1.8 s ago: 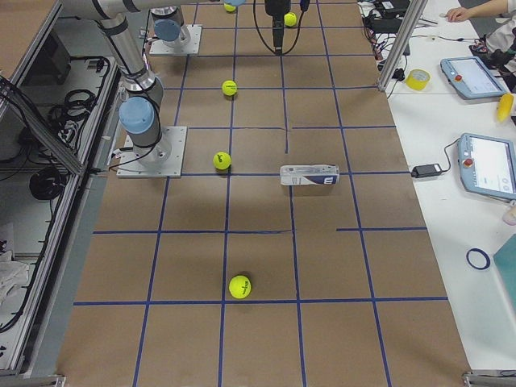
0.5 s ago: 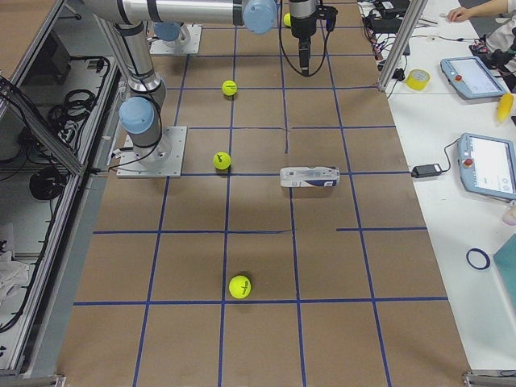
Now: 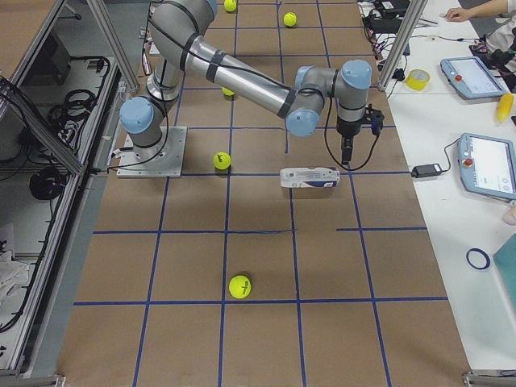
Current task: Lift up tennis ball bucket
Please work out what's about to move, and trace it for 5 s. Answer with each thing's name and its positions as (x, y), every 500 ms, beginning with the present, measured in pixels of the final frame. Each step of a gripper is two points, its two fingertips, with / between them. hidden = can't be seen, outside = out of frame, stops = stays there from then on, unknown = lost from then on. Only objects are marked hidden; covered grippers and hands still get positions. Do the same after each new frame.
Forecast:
clear tennis ball can: (310, 177) (310, 177) (309, 177) (307, 177) (306, 177) (306, 177) (306, 177) (306, 177) (305, 152) (303, 116) (301, 86)
robot's right gripper: (345, 143)/(344, 161) (348, 162)/(349, 181) (343, 166)/(345, 186) (337, 168)/(339, 187) (339, 168)/(341, 187) (333, 168)/(335, 187) (330, 172)/(332, 190) (330, 173)/(331, 190) (331, 140)/(335, 156) (317, 88)/(328, 100) (304, 61)/(319, 65)

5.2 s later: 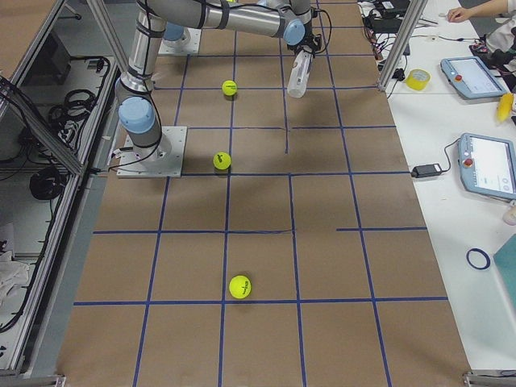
robot's left gripper: outside outside outside outside outside outside outside (293, 18)/(298, 19) (292, 39)/(296, 39) (289, 53)/(293, 54) (289, 59)/(293, 60)
robot's right gripper: (298, 57)/(314, 58) (290, 58)/(305, 56) (283, 58)/(298, 56) (282, 61)/(300, 58) (296, 60)/(315, 60) (298, 57)/(317, 65) (288, 41)/(301, 55) (291, 43)/(296, 59) (293, 45)/(293, 62) (286, 45)/(286, 61) (286, 42)/(285, 59)

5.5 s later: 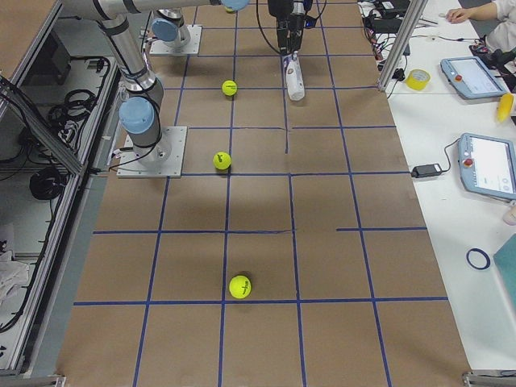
clear tennis ball can: (294, 77) (295, 79) (297, 80) (298, 81) (298, 81) (298, 81) (299, 79) (301, 77) (308, 62) (315, 45) (319, 39)
robot's left gripper: (295, 58)/(297, 58) (317, 27)/(318, 27) (315, 27)/(317, 27) (305, 43)/(313, 44) (308, 58)/(313, 59) (305, 66)/(309, 67) (300, 72)/(303, 73) (308, 62)/(309, 62) (319, 34)/(320, 34) (327, 18)/(328, 19) (325, 32)/(325, 32)

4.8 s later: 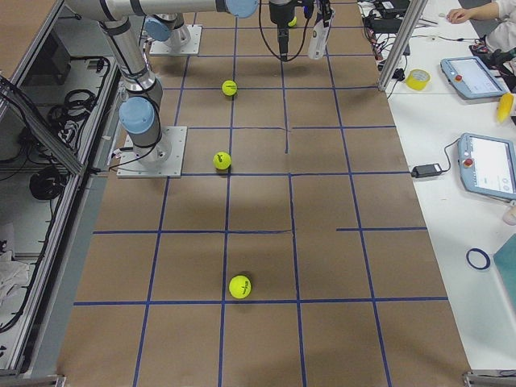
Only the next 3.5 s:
clear tennis ball can: (320, 35) (316, 43) (313, 50) stops
robot's left gripper: (327, 25)/(328, 25) (322, 38)/(322, 39) (318, 41)/(319, 43) (317, 29)/(321, 38) outside/(316, 3) outside outside outside

